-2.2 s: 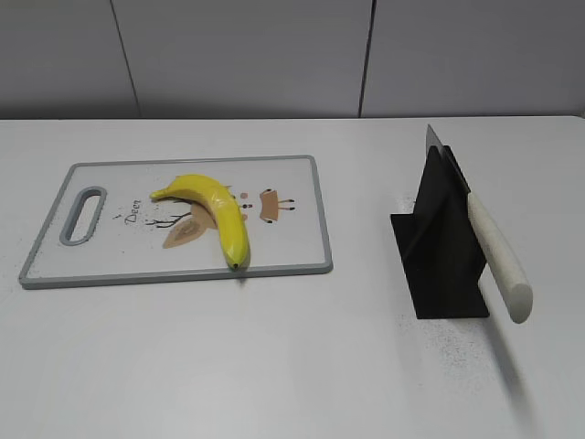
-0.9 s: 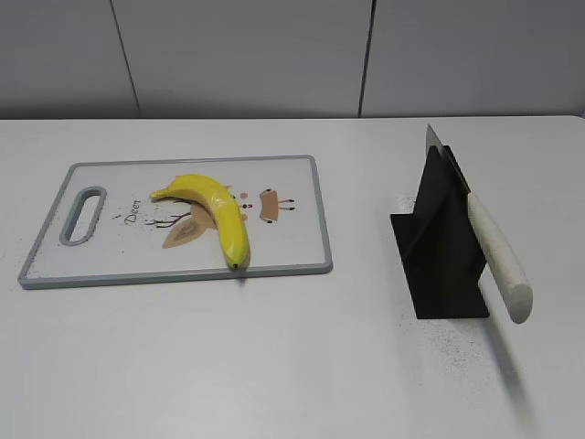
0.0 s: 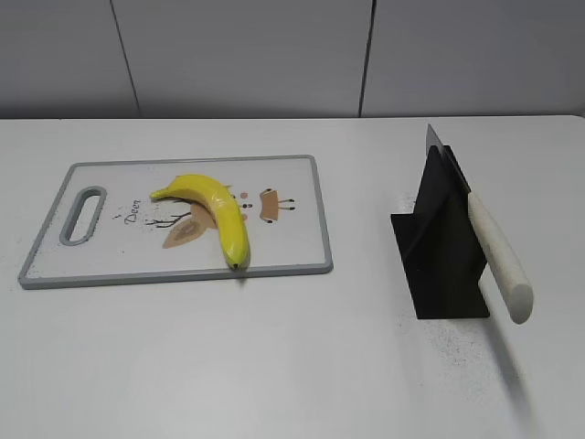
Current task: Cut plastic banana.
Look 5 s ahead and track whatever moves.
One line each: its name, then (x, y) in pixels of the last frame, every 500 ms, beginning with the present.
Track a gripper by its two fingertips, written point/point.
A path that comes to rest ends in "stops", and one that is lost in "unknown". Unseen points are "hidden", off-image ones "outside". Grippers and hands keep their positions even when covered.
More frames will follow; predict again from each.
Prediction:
white-handled knife: (477, 219) (477, 219) (478, 220) (483, 213) (494, 173) (475, 46) (382, 21) (273, 93) (243, 92) (239, 100) (246, 136)
robot's left gripper: outside outside outside outside outside outside outside (52, 2)/(61, 63) (142, 64)/(142, 110) (147, 99)/(147, 99) (181, 171)/(181, 171)
robot's right gripper: outside (528, 236)/(583, 235) (470, 277)/(521, 275) (486, 289)/(508, 290) (499, 222)/(524, 224) (497, 83)/(519, 81) (430, 68)/(438, 56) (372, 114)/(370, 102) (330, 111)/(327, 99) (330, 113)/(327, 101) (332, 164)/(330, 154)

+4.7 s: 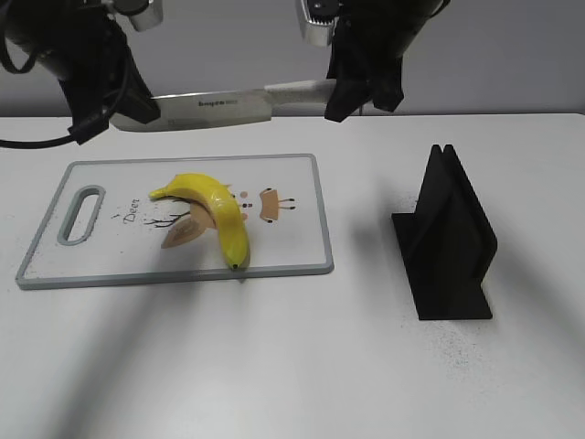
white-handled knife: (241, 104) (249, 153) (246, 145) (240, 86) (253, 45) (332, 9) (439, 57) (475, 129) (491, 163) (491, 168) (491, 171)
robot's left gripper: (156, 116)/(156, 116) (189, 208)/(189, 208) (174, 164)/(174, 164) (150, 78)/(150, 78) outside/(163, 40) outside outside outside stops
robot's right gripper: (328, 118)/(326, 106) (335, 199)/(333, 189) (327, 157)/(325, 147) (329, 79)/(328, 66) (330, 77)/(330, 65) (386, 32)/(397, 22) (468, 111)/(489, 108) (503, 210)/(526, 209) (497, 201)/(520, 203) (497, 218)/(520, 219) (490, 223)/(512, 224)

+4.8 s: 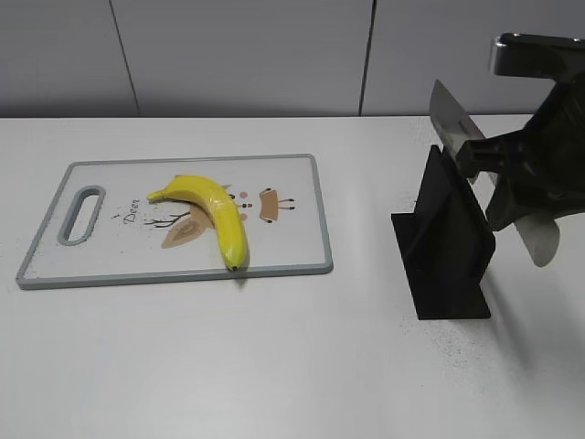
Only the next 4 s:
white-handled knife: (492, 171) (489, 171) (491, 165) (490, 171) (481, 202) (477, 214) stops
robot's right gripper: (492, 218)/(514, 220) (485, 234)/(507, 236) (497, 207)/(519, 209) (493, 222)/(515, 224) (486, 265)/(508, 266) (455, 264)/(523, 270) (542, 248)/outside outside outside

